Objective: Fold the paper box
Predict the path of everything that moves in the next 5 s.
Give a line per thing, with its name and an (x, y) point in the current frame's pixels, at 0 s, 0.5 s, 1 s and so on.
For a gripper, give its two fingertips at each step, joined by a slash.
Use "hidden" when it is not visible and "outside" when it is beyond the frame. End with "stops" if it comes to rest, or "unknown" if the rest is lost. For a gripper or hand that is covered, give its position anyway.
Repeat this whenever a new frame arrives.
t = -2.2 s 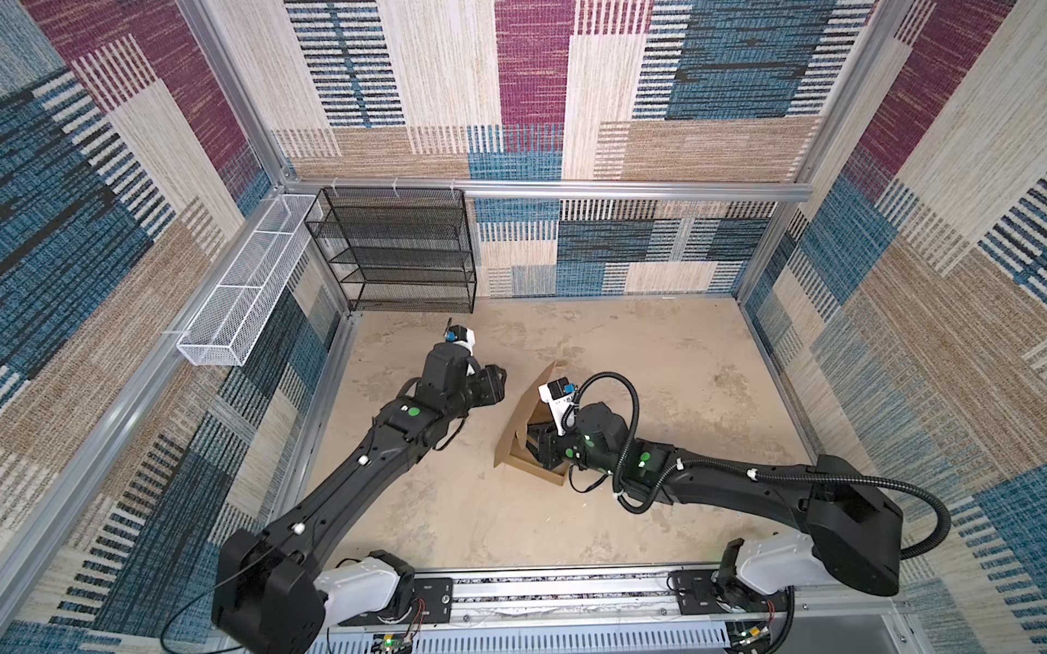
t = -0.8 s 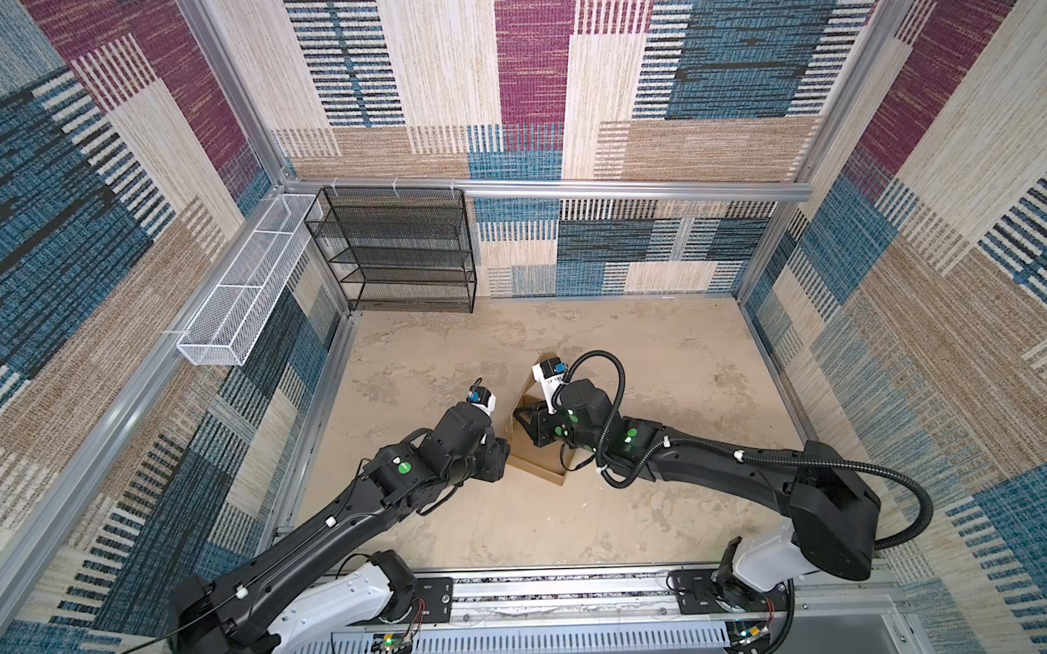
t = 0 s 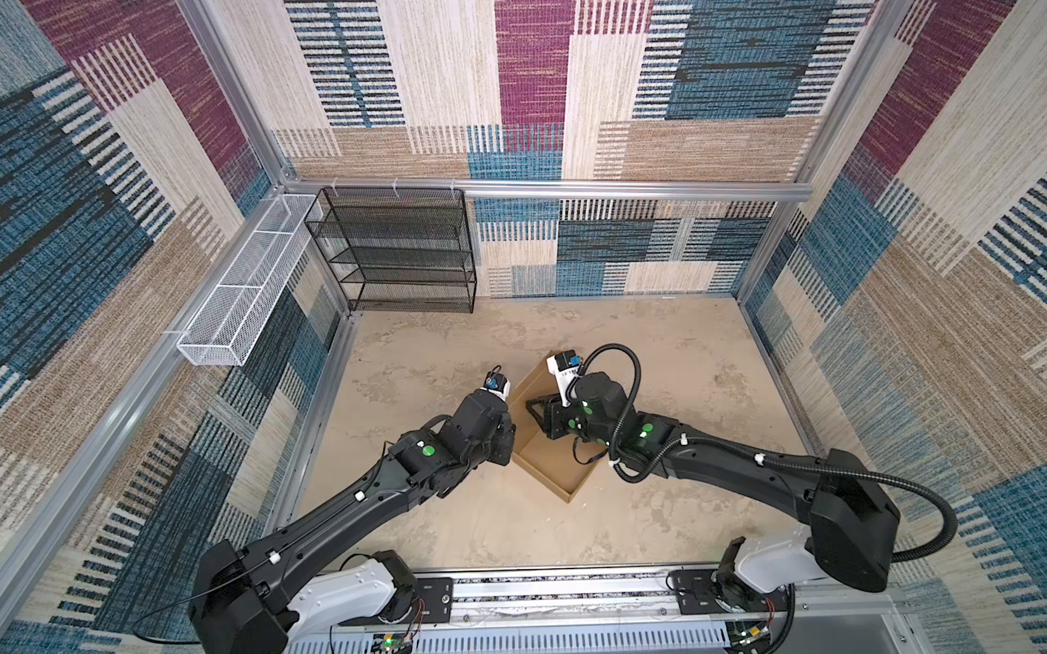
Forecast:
brown cardboard box: (553, 432) (546, 414) (555, 411) (560, 411) (562, 410) (562, 407) (562, 405) (560, 404) (551, 405) stops
robot's left gripper: (502, 426)/(504, 427) (498, 402)/(500, 402) (514, 387)/(516, 388) (514, 391)/(515, 392) (515, 389)/(516, 390) (517, 385)/(518, 386) (519, 383)/(520, 385) (516, 381)/(526, 389) (502, 376)/(515, 382) (503, 370)/(516, 375) (502, 361)/(515, 366)
robot's right gripper: (527, 404)/(539, 400) (588, 368)/(613, 363) (587, 372)/(614, 358) (592, 363)/(618, 349) (583, 365)/(603, 352) (586, 362)/(595, 356) (587, 362)/(591, 360) (591, 362)/(592, 362) stops

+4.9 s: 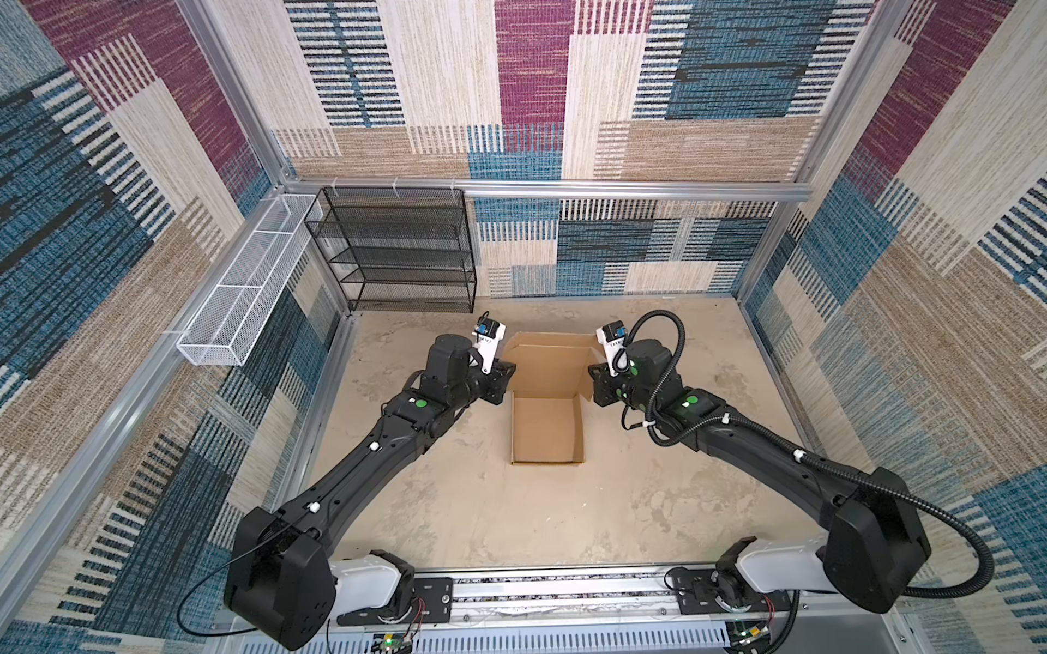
brown cardboard box: (548, 401) (544, 398) (540, 399) (536, 403) (535, 403) (531, 408) (526, 415) (524, 420) (523, 425) (525, 430) (528, 433)
robot's left gripper: (502, 362)/(515, 367) (502, 361)/(514, 364) (505, 363)/(506, 363) (499, 366)/(501, 367) (498, 367)/(500, 367) (494, 371)/(496, 371) (492, 380)/(493, 380) (490, 385)/(491, 385) (489, 390)/(491, 390) (488, 397)/(490, 397) (489, 401)/(490, 401)
robot's right gripper: (589, 369)/(590, 369) (585, 369)/(586, 368) (579, 370)/(581, 369) (566, 373)/(572, 372) (569, 371)/(573, 370) (562, 380)/(566, 379) (559, 391)/(565, 390) (557, 395)/(562, 395) (556, 401)/(560, 400) (558, 407)/(563, 406) (557, 411)/(561, 411)

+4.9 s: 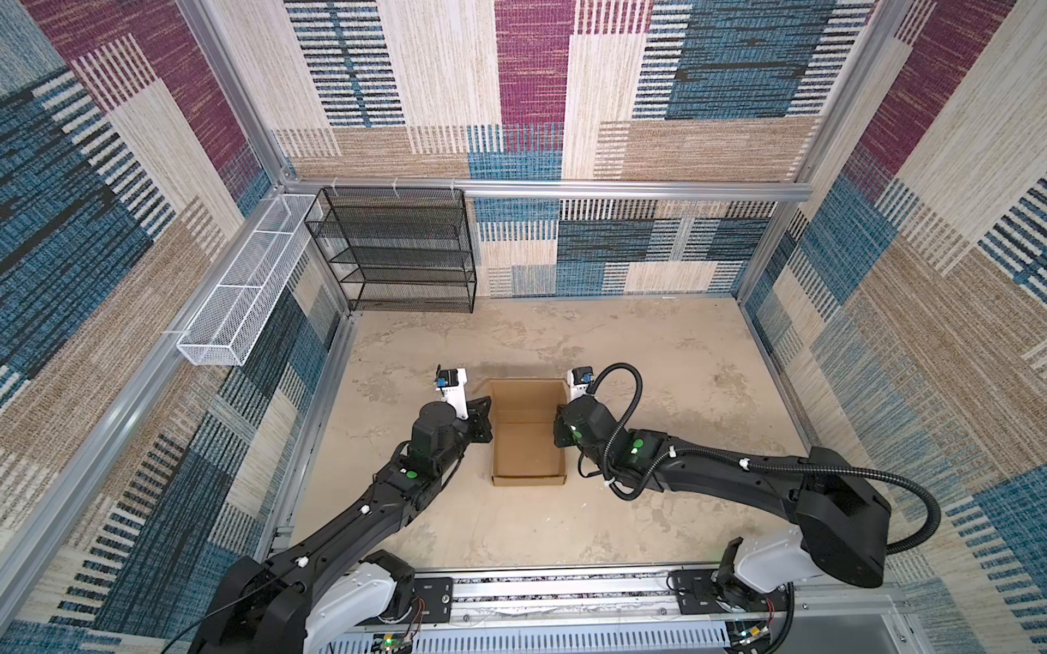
robot's right gripper: (557, 409)/(562, 409) (558, 414)/(562, 414) (562, 422)/(565, 422) (564, 425)/(568, 425) (566, 425)/(573, 424) (564, 422)/(574, 419) (562, 416)/(567, 415) (566, 424)/(569, 423) (567, 425)/(570, 425) (569, 427)/(582, 425) (573, 429)/(587, 426)

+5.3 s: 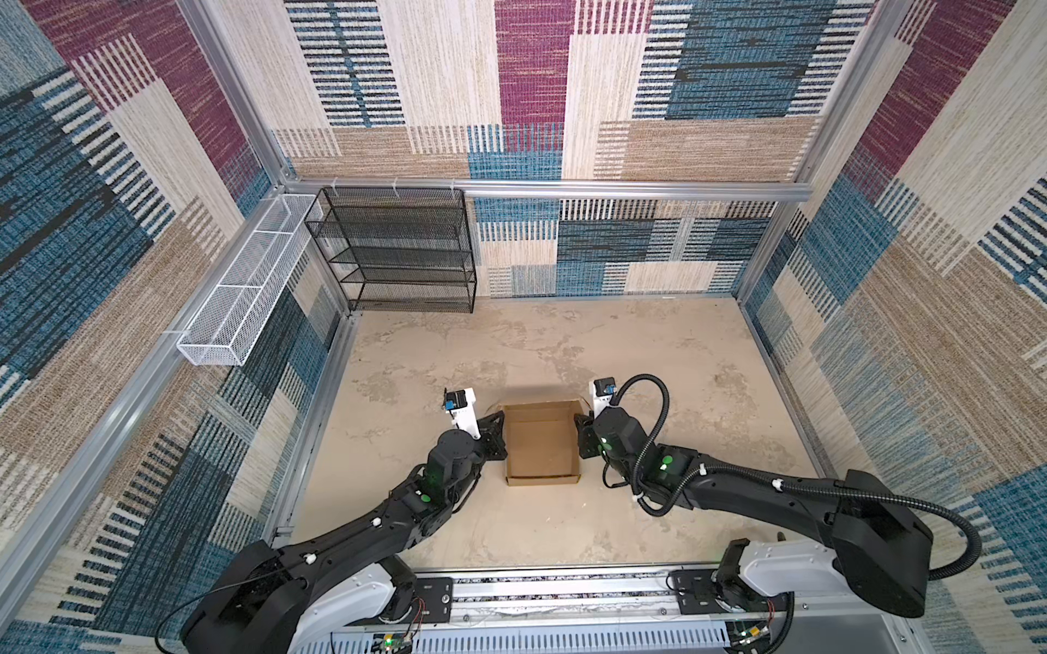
robot's right gripper: (575, 417)/(589, 414) (569, 410)/(576, 408) (571, 407)/(574, 406) (574, 407)/(577, 406) (576, 413)/(581, 412) (571, 420)/(591, 415) (587, 424)/(609, 417) (564, 394)/(588, 383) (532, 417)/(557, 392) (535, 431)/(555, 405) (538, 438)/(549, 421)

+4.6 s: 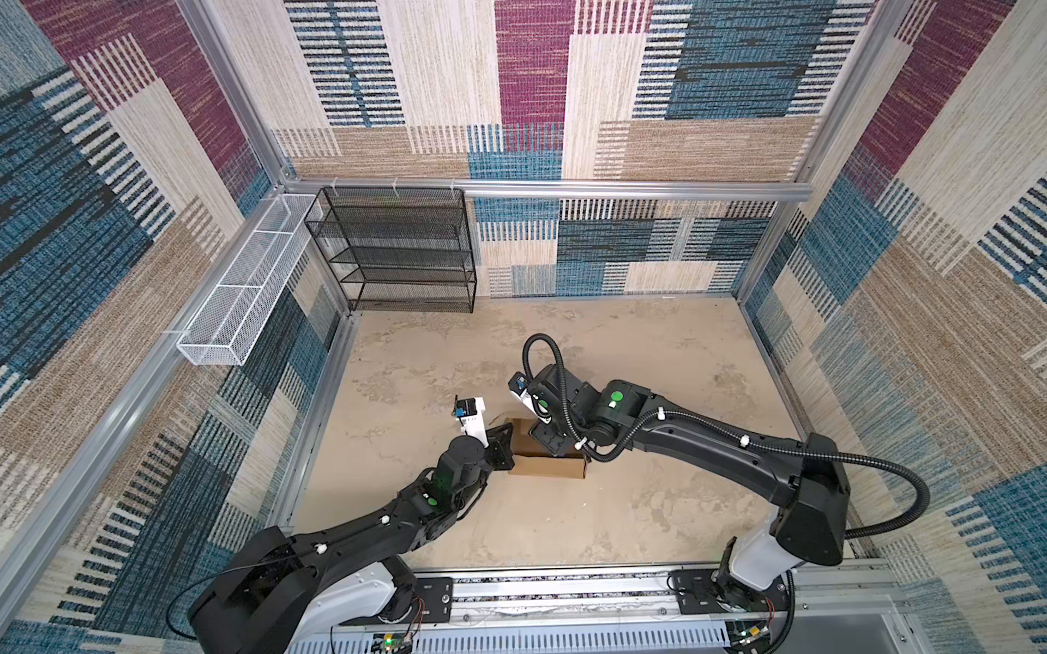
robot's left gripper: (510, 427)/(511, 427) (509, 428)/(510, 427) (501, 439)/(506, 438) (491, 448)/(499, 447) (472, 462)/(486, 461) (445, 468)/(463, 464) (446, 464)/(466, 460) (452, 453)/(473, 449) (461, 429)/(485, 424) (469, 414)/(507, 412) (483, 423)/(493, 423)
robot's right gripper: (536, 433)/(554, 409) (537, 438)/(548, 422) (538, 444)/(546, 430) (535, 458)/(543, 444) (530, 459)/(540, 443) (526, 477)/(539, 453) (525, 490)/(540, 465) (521, 491)/(540, 459) (527, 461)/(552, 434) (551, 428)/(582, 415) (561, 427)/(590, 418)

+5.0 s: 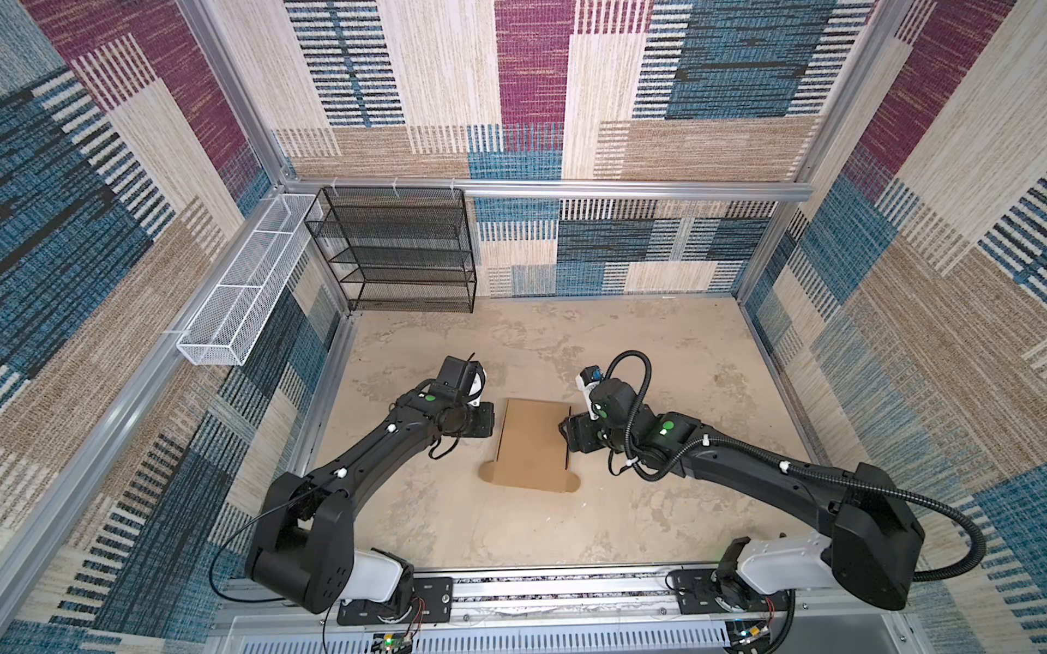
robot's left gripper: (483, 423)/(493, 423) (487, 433)/(498, 433) (494, 440)/(502, 440) (495, 441)/(497, 441) (496, 441)/(497, 441) (498, 440)/(499, 440) (498, 440)/(500, 440) (498, 440)/(500, 440) (500, 435)/(502, 435) stops
robot's right gripper: (561, 427)/(590, 418) (564, 426)/(593, 419) (564, 428)/(592, 420) (565, 428)/(593, 421) (562, 442)/(594, 445) (552, 435)/(578, 445) (547, 433)/(571, 444) (538, 428)/(559, 439) (531, 420)/(551, 431) stops

